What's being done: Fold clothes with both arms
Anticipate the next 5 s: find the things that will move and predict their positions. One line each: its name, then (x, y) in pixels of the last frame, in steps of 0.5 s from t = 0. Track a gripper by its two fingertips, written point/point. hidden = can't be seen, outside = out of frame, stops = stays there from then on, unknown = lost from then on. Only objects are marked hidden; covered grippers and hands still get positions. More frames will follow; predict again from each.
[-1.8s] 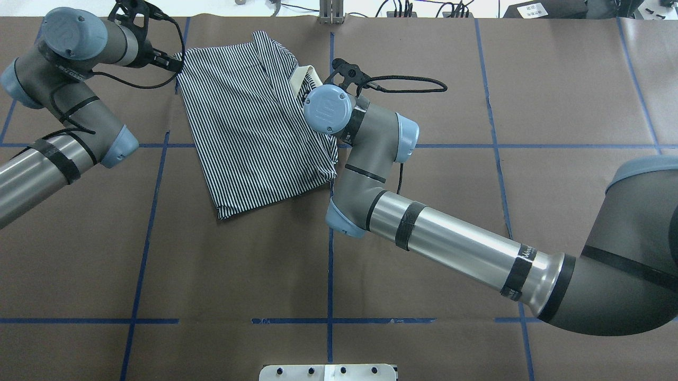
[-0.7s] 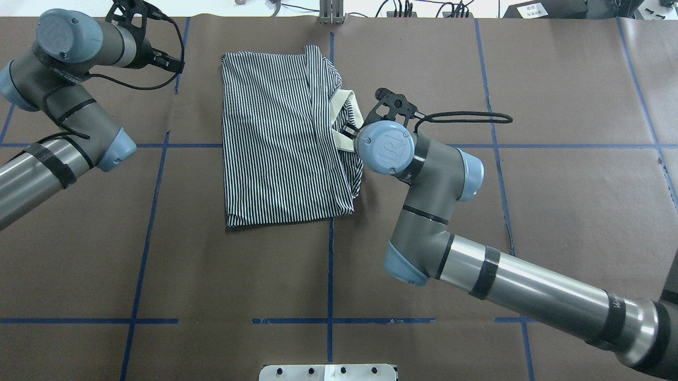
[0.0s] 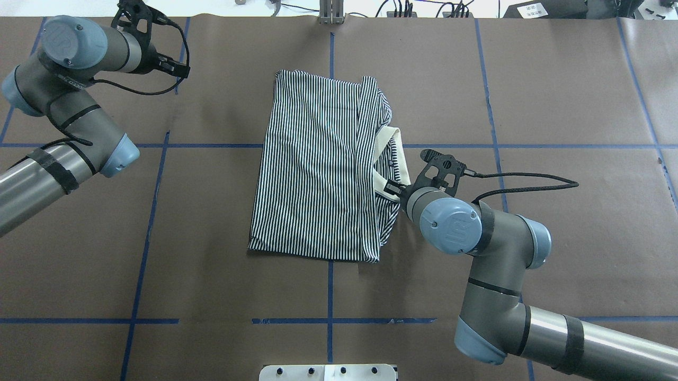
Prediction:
striped shirt with cream collar: (324, 168) (326, 169) (327, 169) (327, 169) (327, 169) (327, 169) (327, 169) (327, 169) (332, 172) (334, 176) (335, 178)
robot's left gripper: (152, 55)/(186, 70) (153, 58)/(187, 73) (155, 59)/(188, 74) (158, 63)/(191, 77) (157, 66)/(190, 81) (156, 70)/(189, 84) (157, 72)/(190, 86) (159, 73)/(192, 87) (165, 78)/(197, 92) stops
robot's right gripper: (403, 189)/(405, 190) (405, 189)/(415, 192) (386, 200)/(423, 202) (364, 241)/(404, 233) (361, 261)/(383, 249) (367, 258)/(379, 251) (369, 259)/(378, 253) (375, 248)/(375, 248) (405, 248)/(405, 248) (409, 269)/(409, 269) (392, 266)/(413, 263)

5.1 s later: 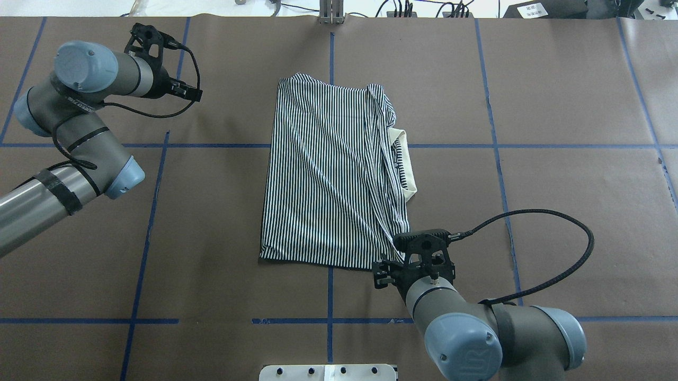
robot's right gripper: (385, 256)/(414, 252) (380, 229)/(402, 225) (386, 238)/(397, 235) (388, 241)/(394, 240) (397, 236)/(397, 236) (409, 246)/(409, 246) (406, 255)/(407, 255) (390, 222)/(416, 219) (373, 186)/(412, 181) (381, 189)/(418, 180) (397, 181)/(433, 170)

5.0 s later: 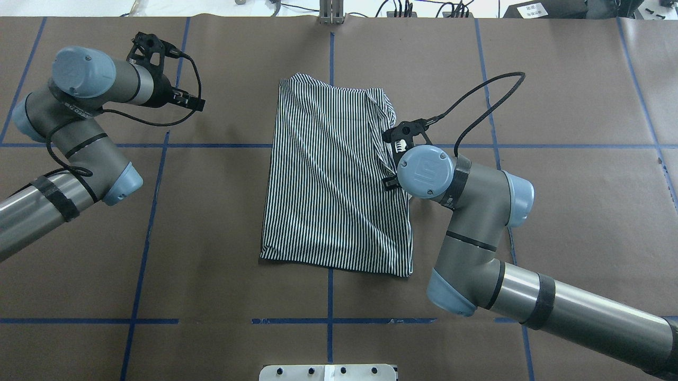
striped shirt with cream collar: (337, 179) (337, 179) (337, 179) (337, 179) (337, 179) (337, 179) (350, 175) (368, 173) stops
robot's left gripper: (171, 92)/(203, 104) (171, 92)/(203, 104) (171, 91)/(203, 104) (170, 92)/(202, 105) (168, 94)/(200, 106) (168, 94)/(200, 107) (168, 94)/(200, 106) (168, 94)/(200, 106) (178, 92)/(211, 102) (234, 141)/(269, 141) (279, 210)/(311, 201)
robot's right gripper: (397, 182)/(433, 170) (429, 173)/(465, 161) (405, 160)/(442, 150) (373, 154)/(410, 147) (379, 162)/(415, 152) (392, 158)/(427, 147) (427, 147)/(462, 134) (425, 136)/(462, 123) (417, 136)/(453, 130) (435, 157)/(469, 163) (442, 169)/(475, 183)

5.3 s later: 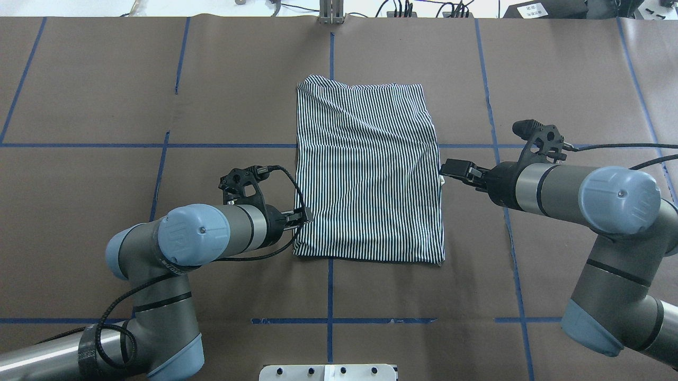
robot's left gripper: (286, 223)/(309, 216) (285, 232)/(309, 225) (288, 240)/(311, 234) (290, 243)/(313, 237) (291, 248)/(314, 242) (294, 253)/(315, 248) (303, 251)/(306, 250) stops
robot's right gripper: (442, 170)/(475, 184) (440, 170)/(474, 184) (440, 170)/(473, 184) (439, 169)/(472, 184) (440, 169)/(473, 184) (441, 170)/(474, 185) (440, 170)/(474, 185) (435, 175)/(468, 191) (401, 200)/(434, 218) (394, 215)/(419, 232) (404, 221)/(427, 237)

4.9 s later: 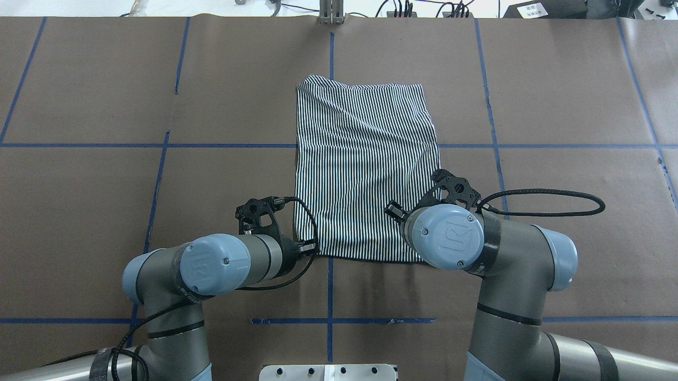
striped shirt with cream collar: (368, 173) (368, 173) (368, 173) (368, 173) (368, 173) (368, 173) (359, 184) (341, 225) (339, 222) (337, 219) (336, 216)
robot's left gripper: (307, 250)/(308, 250) (307, 250)/(308, 250) (307, 251)/(307, 250) (306, 251)/(307, 251) (306, 251)/(307, 251) (307, 250)/(308, 250) (300, 249)/(301, 249) (260, 269)/(262, 269) (266, 247)/(267, 246) (263, 194)/(265, 194) (272, 183)/(272, 183)
robot's right gripper: (402, 219)/(425, 235) (407, 225)/(429, 240) (405, 233)/(428, 248) (407, 237)/(429, 252) (408, 239)/(424, 249) (412, 241)/(414, 242) (398, 236)/(400, 238) (395, 279)/(397, 281) (390, 273)/(393, 275) (380, 209)/(382, 210) (371, 183)/(373, 185)

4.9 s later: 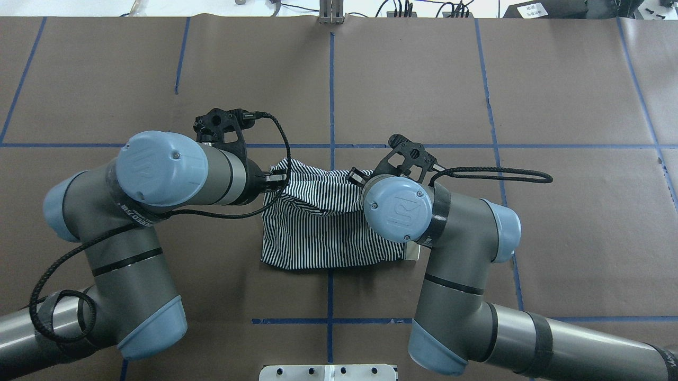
robot's left gripper: (271, 185)/(272, 185) (272, 183)/(273, 183) (272, 180)/(277, 180) (237, 150)/(273, 154) (229, 143)/(267, 149) (228, 143)/(267, 148) (228, 144)/(266, 149) (226, 148)/(264, 153) (246, 175)/(284, 179) (265, 196)/(302, 201) (270, 183)/(306, 187)
robot's right gripper: (372, 188)/(374, 189) (370, 181)/(372, 182) (364, 178)/(378, 185) (342, 175)/(380, 187) (332, 210)/(371, 212) (339, 209)/(377, 206) (344, 172)/(381, 170) (367, 109)/(404, 111) (383, 93)/(421, 95) (390, 100)/(429, 103) (392, 102)/(431, 104)

